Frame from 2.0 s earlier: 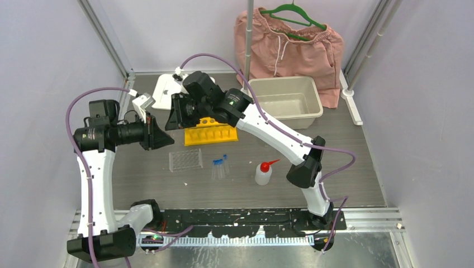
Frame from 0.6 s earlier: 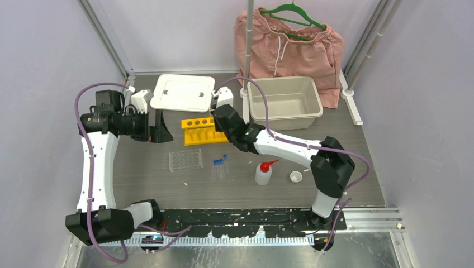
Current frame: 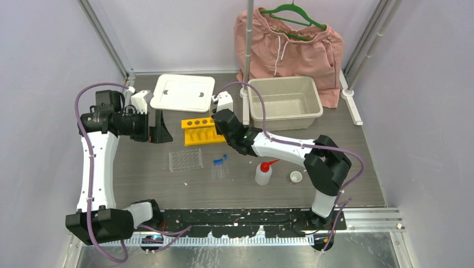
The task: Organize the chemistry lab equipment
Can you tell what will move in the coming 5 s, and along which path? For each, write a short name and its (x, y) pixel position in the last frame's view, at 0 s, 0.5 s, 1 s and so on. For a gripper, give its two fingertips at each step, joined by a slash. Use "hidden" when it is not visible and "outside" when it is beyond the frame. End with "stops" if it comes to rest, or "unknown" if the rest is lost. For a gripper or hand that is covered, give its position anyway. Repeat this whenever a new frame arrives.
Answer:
blue-capped test tube: (226, 164) (226, 164) (226, 164) (226, 164) (226, 164) (226, 164) (226, 164) (226, 164) (230, 163) (207, 150) hidden
robot's left gripper: (154, 136)/(172, 138) (153, 136)/(172, 138) (153, 136)/(172, 138) (153, 136)/(171, 138) (152, 137)/(171, 139) (152, 138)/(171, 140) (152, 140)/(171, 143) (150, 140)/(170, 144) (150, 140)/(170, 144) (155, 139)/(173, 144) (165, 139)/(176, 143)
robot's right gripper: (218, 119)/(220, 119) (219, 121)/(221, 120) (219, 124)/(221, 123) (218, 128)/(229, 125) (226, 149)/(232, 148) (228, 164)/(237, 163) (222, 158)/(229, 157) (225, 159)/(231, 158) (227, 159)/(229, 159) (205, 142)/(207, 141) (172, 127)/(174, 126)

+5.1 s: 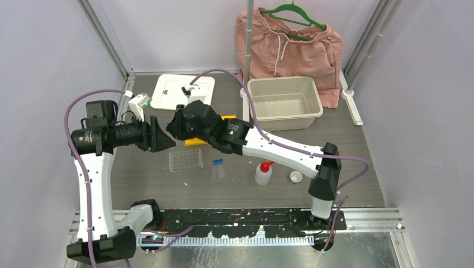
robot's left gripper: (167, 139)/(175, 142) (171, 140)/(172, 140) (169, 142)/(171, 143) (169, 144)/(171, 145) (164, 142)/(175, 149) (146, 140)/(166, 141) (136, 143)/(156, 140) (131, 142)/(151, 138) stops
robot's right gripper: (169, 127)/(171, 127) (161, 126)/(167, 125) (158, 125)/(170, 124) (161, 132)/(167, 131) (167, 127)/(170, 126) (185, 137)/(188, 135) (168, 145)/(171, 143) (169, 146)/(171, 144) (173, 148)/(175, 146) stops

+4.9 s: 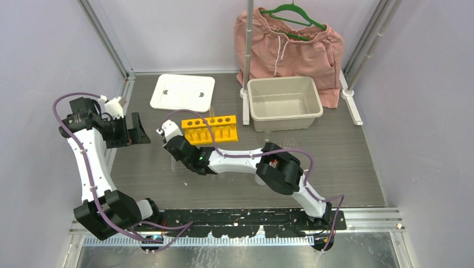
blue-capped test tube: (221, 169) (221, 169) (221, 169) (221, 169) (221, 169) (221, 169) (221, 169) (221, 169) (221, 169) (218, 160) (180, 138)
robot's left gripper: (129, 144)/(149, 140) (128, 144)/(148, 141) (129, 145)/(149, 142) (130, 142)/(150, 139) (132, 144)/(151, 140) (132, 143)/(151, 140) (132, 144)/(152, 141) (133, 145)/(152, 142) (134, 146)/(153, 142) (140, 146)/(156, 144) (158, 145)/(167, 147)
robot's right gripper: (173, 145)/(176, 144) (176, 147)/(178, 145) (176, 154)/(190, 144) (198, 144)/(208, 141) (221, 168)/(227, 166) (225, 167)/(229, 166) (226, 163)/(229, 162) (220, 166)/(228, 165) (222, 168)/(227, 167) (222, 161)/(225, 161) (172, 126)/(175, 125)

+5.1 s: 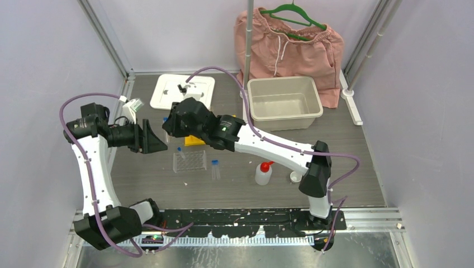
blue-capped test tube: (167, 131) hidden (161, 133) (162, 134) (169, 137) (181, 143) (184, 154) (178, 160) (174, 164) hidden hidden
robot's left gripper: (159, 144)/(167, 146) (162, 141)/(164, 141) (162, 142)/(163, 142) (163, 144)/(164, 144) (159, 143)/(167, 147) (149, 143)/(166, 145) (135, 142)/(153, 138) (134, 145)/(153, 141) stops
robot's right gripper: (164, 126)/(167, 126) (158, 129)/(161, 129) (154, 121)/(167, 122) (157, 129)/(165, 128) (163, 130)/(165, 130) (185, 130)/(187, 129) (179, 149)/(181, 148) (173, 157)/(175, 155) stops

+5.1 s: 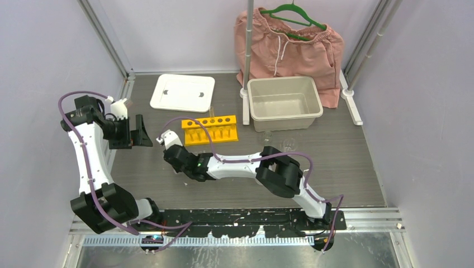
blue-capped test tube: hidden hidden (218, 170) (218, 170) (218, 170) (218, 170) (218, 169) (220, 169) (220, 167) (202, 151) (195, 147)
robot's left gripper: (132, 147)/(152, 144) (132, 147)/(152, 145) (131, 145)/(151, 143) (131, 144)/(151, 142) (131, 144)/(151, 142) (132, 144)/(151, 142) (132, 145)/(151, 143) (132, 145)/(152, 143) (136, 145)/(154, 144) (139, 148)/(157, 150) (144, 146)/(161, 151)
robot's right gripper: (174, 160)/(176, 158) (171, 167)/(186, 155) (179, 151)/(201, 142) (207, 161)/(221, 158) (217, 165)/(225, 164) (218, 167)/(226, 166) (217, 168)/(225, 167) (217, 167)/(222, 166) (222, 165)/(224, 165) (201, 145)/(204, 145) (194, 143)/(197, 142)

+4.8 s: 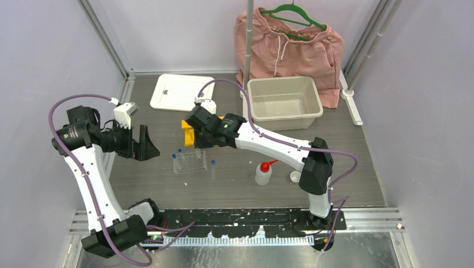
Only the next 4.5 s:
blue-capped test tube: (199, 149) (187, 142) (173, 137) (167, 135) (166, 135) (166, 135) (165, 135) hidden hidden (195, 143)
robot's left gripper: (141, 147)/(159, 152) (148, 143)/(164, 149) (160, 143)/(170, 148) (164, 142)/(169, 143) (167, 143)/(169, 144) (170, 144)/(171, 144) (168, 145)/(170, 146) (170, 147)/(171, 148) (171, 148)/(171, 149) (159, 142)/(174, 148)
robot's right gripper: (196, 144)/(199, 143) (188, 138)/(190, 137) (169, 134)/(172, 134) (164, 133)/(166, 133) (164, 134)/(166, 134) (164, 133)/(166, 134) (161, 124)/(173, 125) (165, 136)/(173, 136) (167, 133)/(168, 133) (191, 133)/(193, 133)

